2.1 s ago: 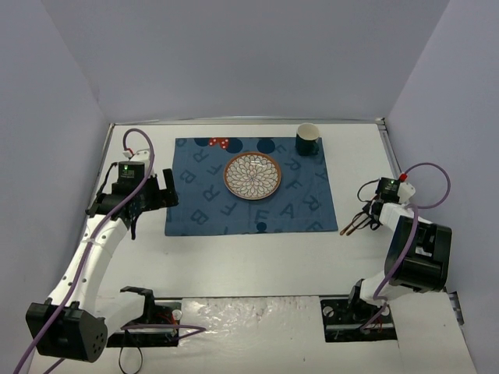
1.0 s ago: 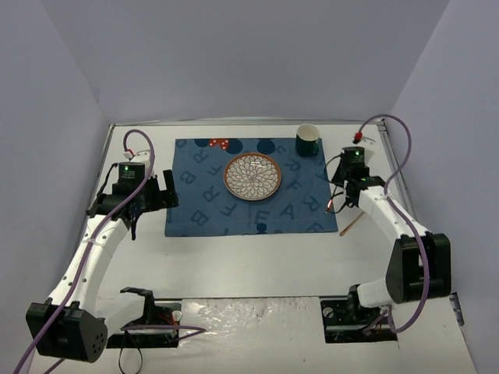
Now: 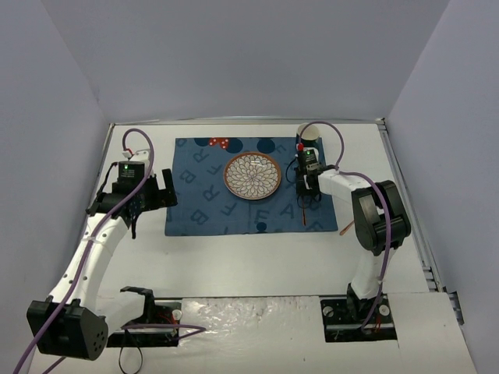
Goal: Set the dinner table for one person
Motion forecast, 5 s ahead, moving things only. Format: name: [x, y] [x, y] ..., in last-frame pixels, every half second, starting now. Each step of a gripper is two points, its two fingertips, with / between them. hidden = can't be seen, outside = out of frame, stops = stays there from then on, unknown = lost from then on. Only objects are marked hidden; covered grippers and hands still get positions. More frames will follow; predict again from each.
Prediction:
copper fork: [361, 214] [361, 214] [361, 214] [361, 214] [361, 214] [361, 214] [350, 207] [288, 171] [211, 191] [205, 197] [205, 198]
robot's left gripper: [145, 203]/[175, 198] [145, 203]/[175, 198] [145, 203]/[175, 198] [145, 203]/[175, 198] [145, 203]/[175, 198] [145, 203]/[175, 198] [145, 203]/[175, 198] [140, 203]/[171, 198] [125, 206]/[158, 200] [121, 213]/[153, 206] [121, 213]/[153, 206]
robot's right gripper: [301, 194]/[303, 194] [301, 194]/[303, 194] [300, 194]/[305, 194] [323, 182]/[340, 186] [359, 202]/[373, 211] [363, 210]/[368, 215] [362, 208]/[364, 209] [287, 156]/[289, 157] [209, 182]/[211, 182] [204, 191]/[206, 191] [203, 192]/[205, 192]

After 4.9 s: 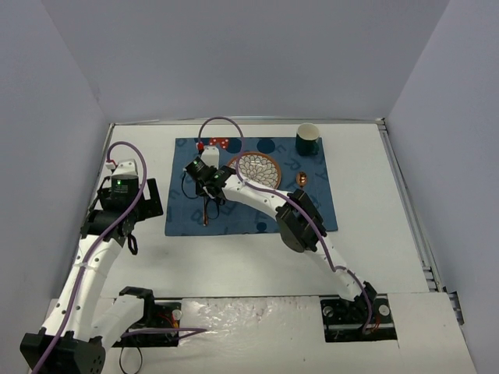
robot's left gripper: [121, 213]/[153, 206] [121, 213]/[154, 206] [122, 213]/[154, 206] [123, 212]/[155, 206] [135, 209]/[166, 204] [162, 211]/[192, 207] [178, 202]/[206, 200] [184, 198]/[210, 197] [180, 199]/[206, 199] stops
robot's right gripper: [203, 191]/[205, 191] [204, 196]/[206, 196] [202, 196]/[206, 196] [204, 194]/[211, 194] [228, 165]/[248, 165] [333, 152]/[366, 164] [354, 169]/[388, 182] stops

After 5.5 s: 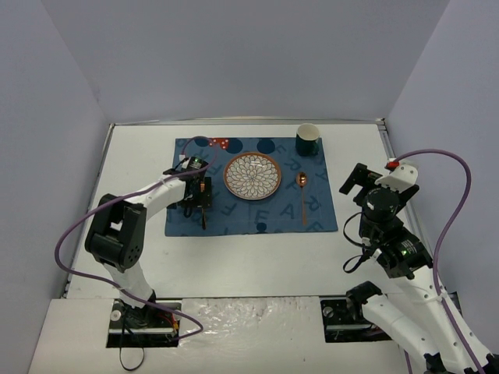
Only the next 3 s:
robot's left gripper: [176, 207]/[203, 207] [178, 213]/[205, 213] [175, 213]/[202, 214] [172, 193]/[201, 191] [115, 187]/[151, 180] [103, 208]/[139, 199] [98, 208]/[133, 197]
robot's right gripper: [352, 172]/[386, 185] [352, 172]/[386, 185] [351, 172]/[386, 185] [353, 173]/[387, 185] [380, 180]/[418, 193] [383, 189]/[422, 201] [382, 191]/[421, 203]

